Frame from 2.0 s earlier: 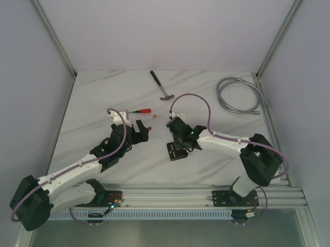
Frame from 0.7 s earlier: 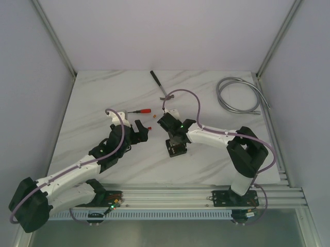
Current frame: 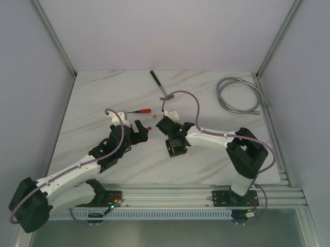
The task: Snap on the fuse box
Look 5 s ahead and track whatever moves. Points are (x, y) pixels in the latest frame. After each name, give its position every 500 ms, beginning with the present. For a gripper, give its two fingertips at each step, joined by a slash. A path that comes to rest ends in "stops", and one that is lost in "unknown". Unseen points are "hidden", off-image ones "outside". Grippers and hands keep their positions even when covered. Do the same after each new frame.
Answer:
robot's left gripper: (131, 132)/(147, 129) (131, 132)/(147, 129) (130, 131)/(146, 129) (129, 132)/(145, 129) (128, 132)/(144, 129) (116, 138)/(131, 131) (117, 139)/(130, 131) (117, 138)/(131, 131) (121, 140)/(134, 133) stops
robot's right gripper: (177, 142)/(178, 142) (177, 141)/(178, 141) (178, 141)/(178, 141) (176, 140)/(180, 139) (173, 141)/(176, 140) (157, 132)/(163, 130) (146, 129)/(153, 126) (148, 128)/(152, 126) (157, 136)/(160, 134) (162, 144)/(167, 141) (162, 144)/(167, 142)

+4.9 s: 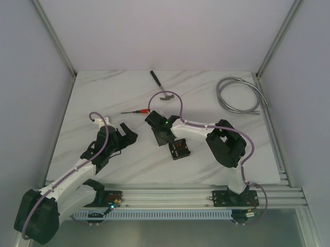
small red fuse: hidden hidden (165, 144) hidden hidden hidden hidden (157, 131) (164, 134) (168, 140) (168, 141)
robot's left gripper: (123, 141)/(136, 134) (123, 141)/(136, 134) (124, 141)/(137, 134) (136, 138)/(146, 135) (150, 139)/(157, 139) (156, 135)/(160, 135) (158, 135)/(158, 135) (156, 133)/(156, 133) (163, 134)/(163, 134) (167, 141)/(167, 141) (168, 143)/(168, 143)
robot's right gripper: (162, 144)/(167, 142) (162, 143)/(167, 141) (163, 142)/(167, 141) (163, 137)/(167, 137) (161, 132)/(164, 132) (159, 132)/(163, 132) (158, 133)/(161, 133) (160, 130)/(164, 130) (166, 134)/(169, 129) (168, 139)/(169, 133) (169, 143)/(169, 138)

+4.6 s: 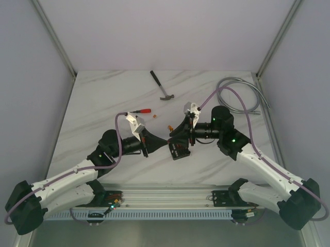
small red fuse: (168, 141) (168, 141) (169, 141) (172, 142) (177, 143) (181, 144) hidden hidden hidden hidden hidden
robot's left gripper: (168, 142)/(168, 142) (168, 143)/(168, 143) (169, 143)/(169, 143) (157, 129)/(165, 135) (137, 128)/(153, 128) (134, 131)/(150, 129) stops
robot's right gripper: (168, 140)/(169, 135) (169, 143)/(169, 139) (169, 143)/(169, 142) (174, 136)/(174, 136) (184, 141)/(184, 141) (184, 143)/(184, 142) (182, 143)/(183, 143) stops

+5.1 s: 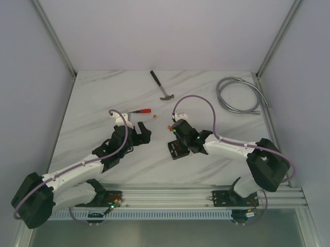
small red fuse: (178, 145) (178, 145) (178, 145) (178, 144) (178, 142) (178, 141) (179, 141) (180, 142) (182, 146) (184, 149) (184, 149)
robot's right gripper: (180, 143)/(183, 142) (180, 143)/(182, 143) (181, 143)/(182, 143) (181, 141)/(182, 141) (182, 141)/(183, 140) (182, 140)/(183, 139) (182, 139)/(183, 139) (183, 140)/(184, 140) (185, 145)/(185, 145) (186, 148)/(189, 147) (187, 146)/(188, 145)

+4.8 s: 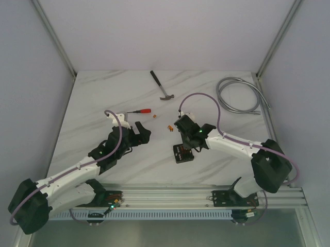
robot's left gripper: (135, 134)/(150, 131) (140, 136)/(155, 134) (143, 138)/(157, 136) (152, 143)/(164, 142) (159, 146)/(169, 145) (154, 142)/(165, 140) (146, 139)/(159, 137) (140, 139)/(155, 136) (136, 139)/(150, 135) stops
robot's right gripper: (186, 145)/(189, 145) (187, 146)/(188, 146) (187, 147)/(187, 147) (189, 149)/(189, 149) (189, 151)/(189, 151) (188, 150)/(188, 150) (181, 144)/(181, 144) (177, 144)/(181, 142) (169, 131)/(175, 129) (168, 128)/(174, 127) (171, 128)/(175, 127)

